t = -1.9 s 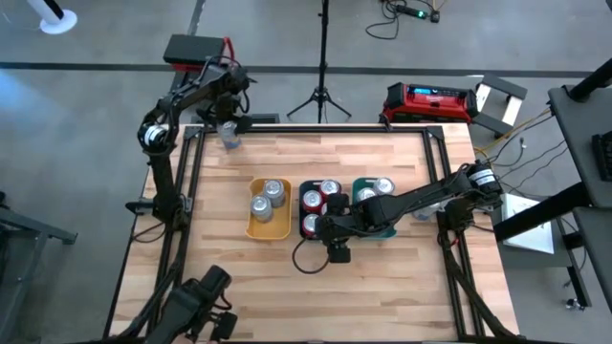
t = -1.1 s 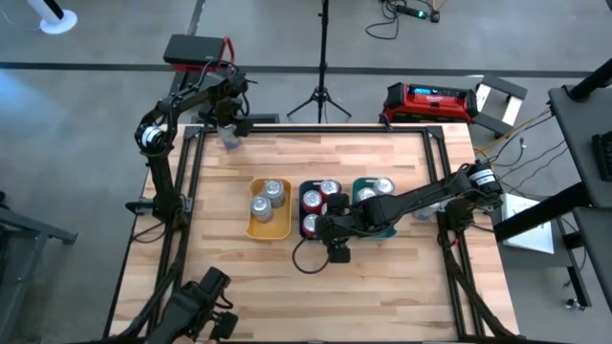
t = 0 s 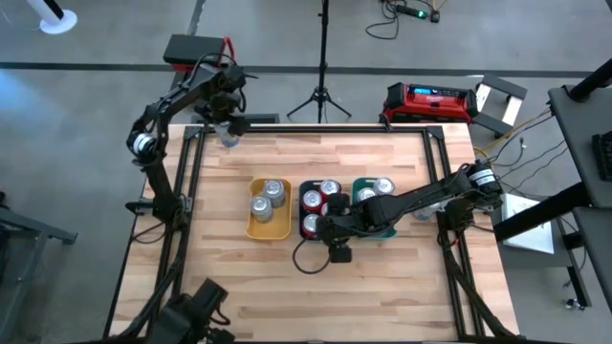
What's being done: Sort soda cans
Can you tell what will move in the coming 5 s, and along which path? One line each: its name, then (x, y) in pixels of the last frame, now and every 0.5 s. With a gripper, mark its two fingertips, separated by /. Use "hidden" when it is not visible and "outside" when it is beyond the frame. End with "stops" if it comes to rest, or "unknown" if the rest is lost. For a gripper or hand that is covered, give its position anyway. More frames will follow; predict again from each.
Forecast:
silver and blue can: (227, 133) (242, 160) (257, 187) hidden hidden hidden hidden hidden hidden hidden hidden
left gripper: (215, 131)/(238, 128) (234, 164)/(249, 153) (253, 196)/(260, 177) (264, 212)/(269, 190) (270, 217)/(275, 196) (276, 220)/(281, 199) stops
right gripper: (333, 227)/(332, 204) (335, 227)/(334, 203) (338, 227)/(336, 202) (342, 231)/(339, 206) (348, 237)/(344, 213) (349, 239)/(345, 214) (350, 240)/(345, 216) stops

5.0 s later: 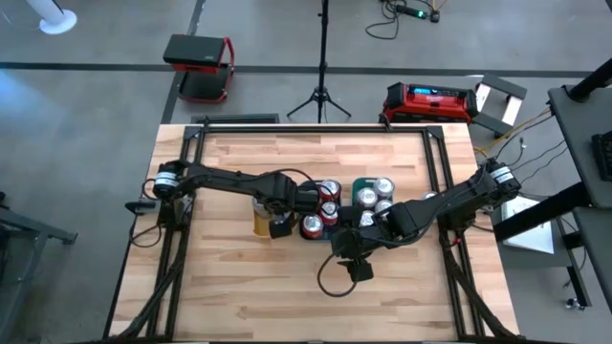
silver and blue can: hidden hidden (281, 212) (279, 212) (273, 213) (269, 214) (269, 214) (270, 214) hidden hidden hidden
left gripper: (280, 223)/(281, 198) (274, 230)/(279, 205) (265, 236)/(271, 215) (263, 235)/(267, 214) (256, 234)/(259, 214) (252, 235)/(256, 215) (254, 236)/(259, 216) (260, 234)/(262, 214) (265, 229)/(262, 209) (268, 233)/(265, 213) (272, 236)/(267, 216)

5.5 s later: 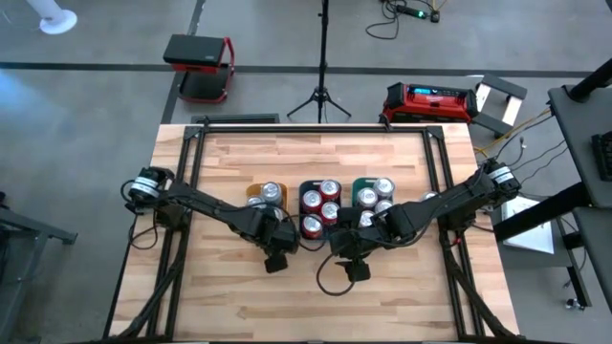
left gripper: (275, 239)/(270, 220) (274, 240)/(270, 220) (273, 239)/(269, 220) (272, 237)/(269, 218) (266, 238)/(264, 219) (258, 238)/(256, 222) (256, 238)/(255, 224) (257, 237)/(255, 225) (255, 233)/(253, 224) stops
right gripper: (350, 244)/(344, 219) (350, 244)/(344, 219) (350, 244)/(344, 219) (348, 244)/(343, 219) (329, 243)/(325, 219) (298, 241)/(296, 217) (285, 238)/(283, 214) (284, 237)/(282, 213) (280, 230)/(278, 207) (279, 227)/(277, 204) (277, 224)/(275, 202)

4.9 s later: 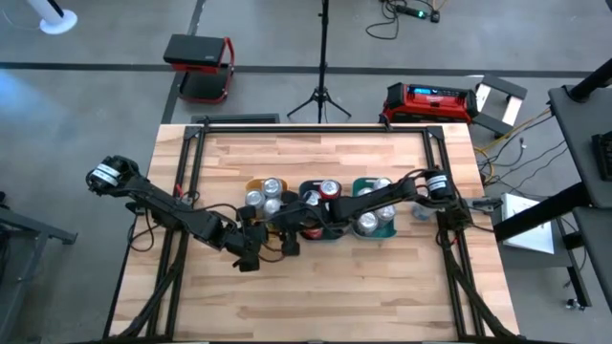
right gripper: (277, 224)/(275, 202) (278, 225)/(275, 203) (278, 226)/(274, 204) (278, 226)/(274, 204) (276, 225)/(272, 202) (273, 224)/(270, 200) (277, 226)/(274, 200) (297, 223)/(298, 196) (318, 215)/(323, 188) (321, 211)/(326, 184) (321, 210)/(327, 183)

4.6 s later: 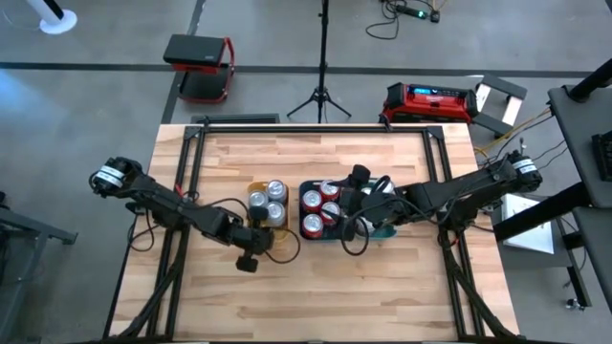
left gripper: (258, 233)/(260, 222) (259, 232)/(259, 220) (260, 231)/(259, 219) (261, 231)/(259, 219) (261, 232)/(259, 220) (262, 234)/(260, 219) (276, 237)/(274, 210) (298, 225)/(299, 197) (303, 216)/(299, 190) stops
right gripper: (321, 210)/(327, 183) (321, 210)/(327, 183) (323, 211)/(329, 183) (325, 211)/(333, 183) (328, 212)/(335, 184) (338, 212)/(345, 186) (376, 209)/(383, 187) (413, 208)/(418, 188) (421, 214)/(428, 192) (421, 217)/(430, 194) (416, 218)/(425, 197)

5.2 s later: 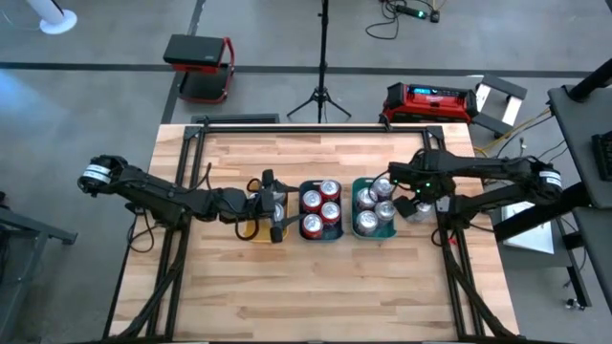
silver and blue can: (419, 210) (418, 211) (417, 212) (398, 183) (379, 154) (342, 203) hidden hidden (339, 264) stops
left gripper: (305, 215)/(299, 189) (305, 215)/(299, 189) (305, 215)/(299, 189) (302, 206)/(295, 182) (299, 198)/(291, 174) (292, 193)/(283, 171) (294, 203)/(286, 181) (296, 205)/(289, 183) (297, 214)/(293, 192) (300, 236)/(298, 215) (302, 259)/(304, 237)
right gripper: (414, 219)/(423, 199) (414, 220)/(422, 200) (413, 221)/(421, 201) (397, 193)/(403, 172) (381, 166)/(385, 143) (352, 213)/(345, 190) (357, 255)/(349, 233) (351, 266)/(344, 244) (345, 270)/(339, 248) (345, 271)/(342, 249) (346, 273)/(344, 250)

